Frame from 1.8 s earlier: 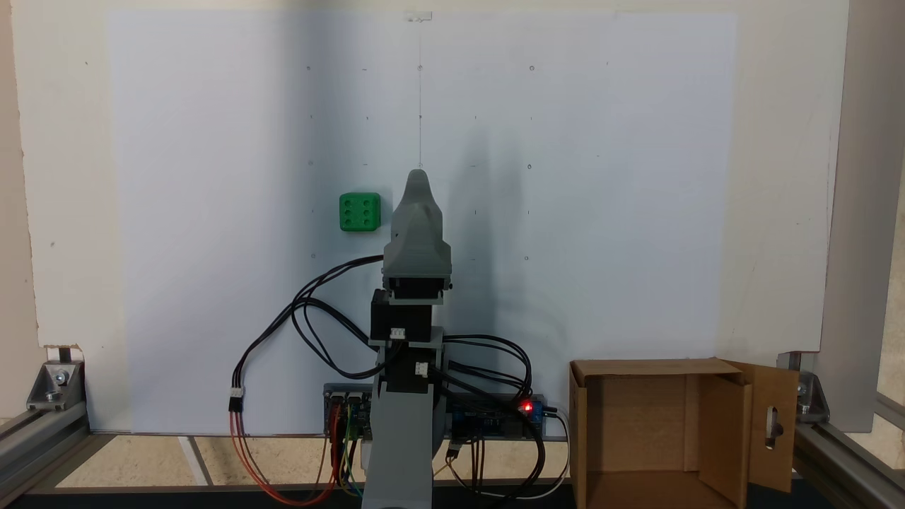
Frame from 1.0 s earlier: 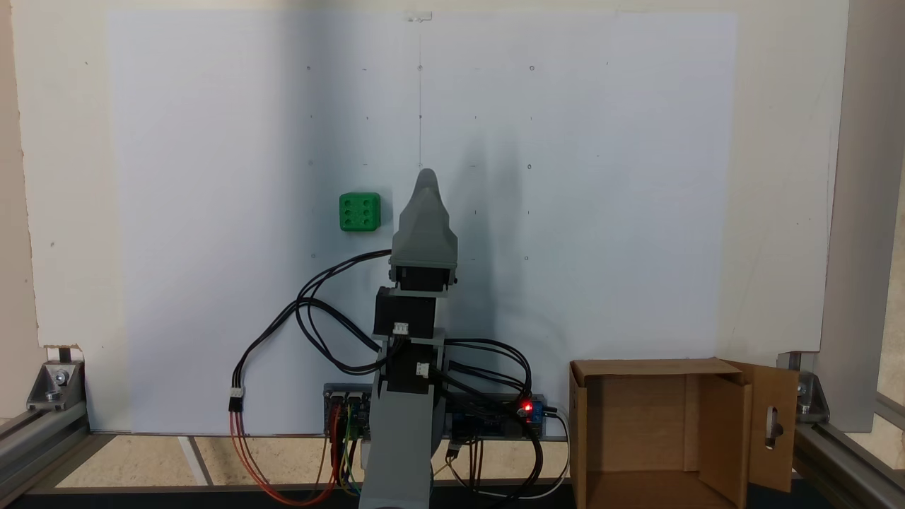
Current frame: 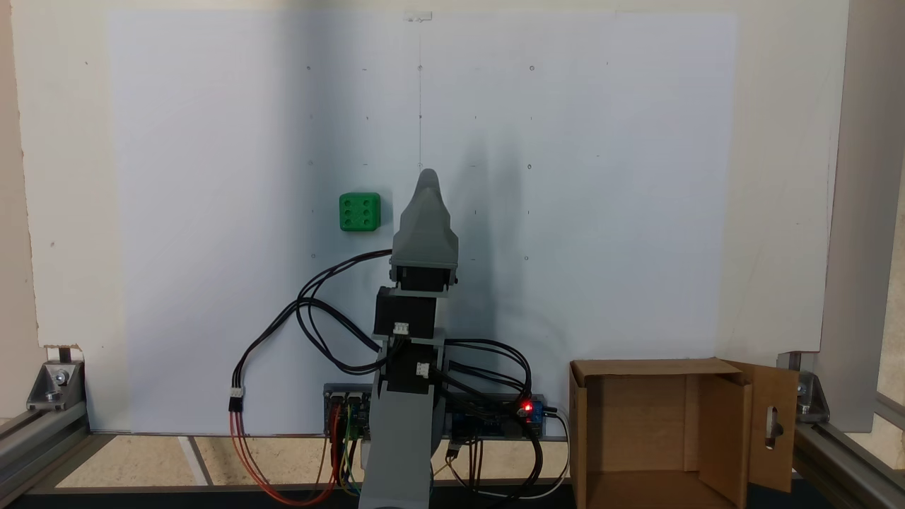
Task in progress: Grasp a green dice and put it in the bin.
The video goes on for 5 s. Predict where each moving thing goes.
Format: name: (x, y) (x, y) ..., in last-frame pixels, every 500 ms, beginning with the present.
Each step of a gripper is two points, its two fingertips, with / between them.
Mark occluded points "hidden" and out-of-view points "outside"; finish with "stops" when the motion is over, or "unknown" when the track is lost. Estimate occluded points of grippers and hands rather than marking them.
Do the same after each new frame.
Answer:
gray robot gripper: (428, 175)/(428, 170) (430, 175)/(430, 170) (430, 174)/(430, 173) (430, 170)/(430, 177) (430, 165)/(430, 180) (410, 208)/(412, 230) (375, 193)/(377, 235) (345, 178)/(349, 232) (343, 180)/(345, 235) (351, 181)/(350, 239) (350, 175)/(350, 236)

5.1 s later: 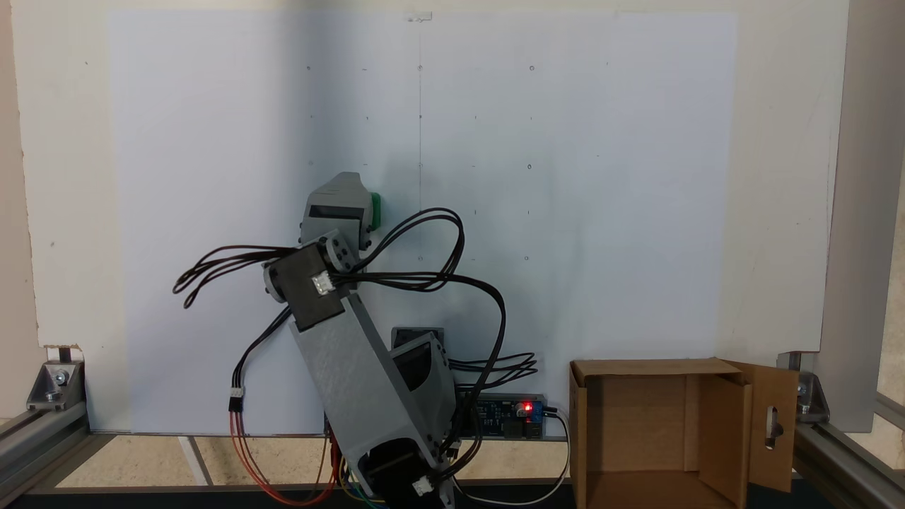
green dice: (359, 212) hidden hidden hidden hidden hidden hidden hidden (470, 219) (582, 348) (643, 411)
gray robot gripper: (349, 174)/(349, 235) (353, 172)/(352, 233) (356, 170)/(354, 231) (360, 170)/(356, 231) (363, 171)/(357, 232) (366, 172)/(359, 233) (362, 194)/(358, 232) (372, 192)/(365, 236) (479, 197)/(462, 239) (602, 346)/(563, 352) (667, 416)/(620, 408)

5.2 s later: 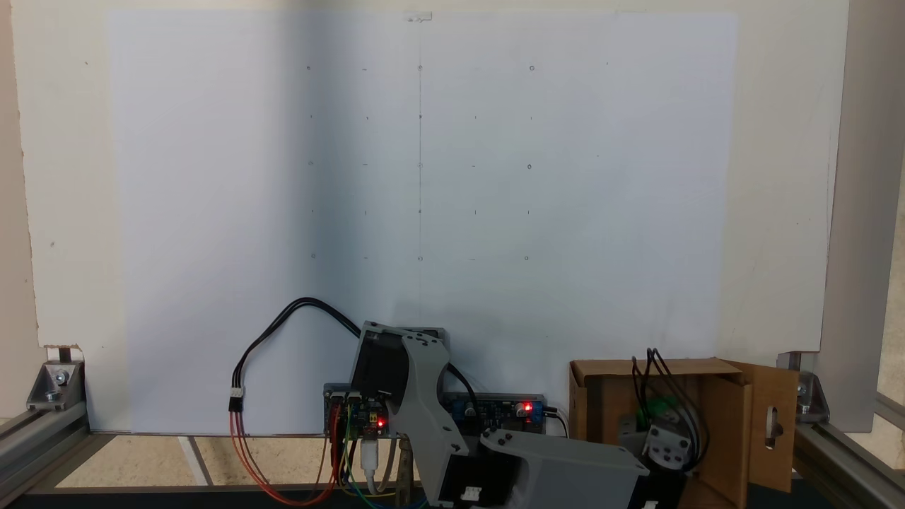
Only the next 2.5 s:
gray robot gripper: (679, 423)/(631, 416) (756, 431)/(659, 421) (616, 176)/(592, 197) (397, 134)/(400, 154) (437, 153)/(437, 160) (438, 174)/(438, 177)

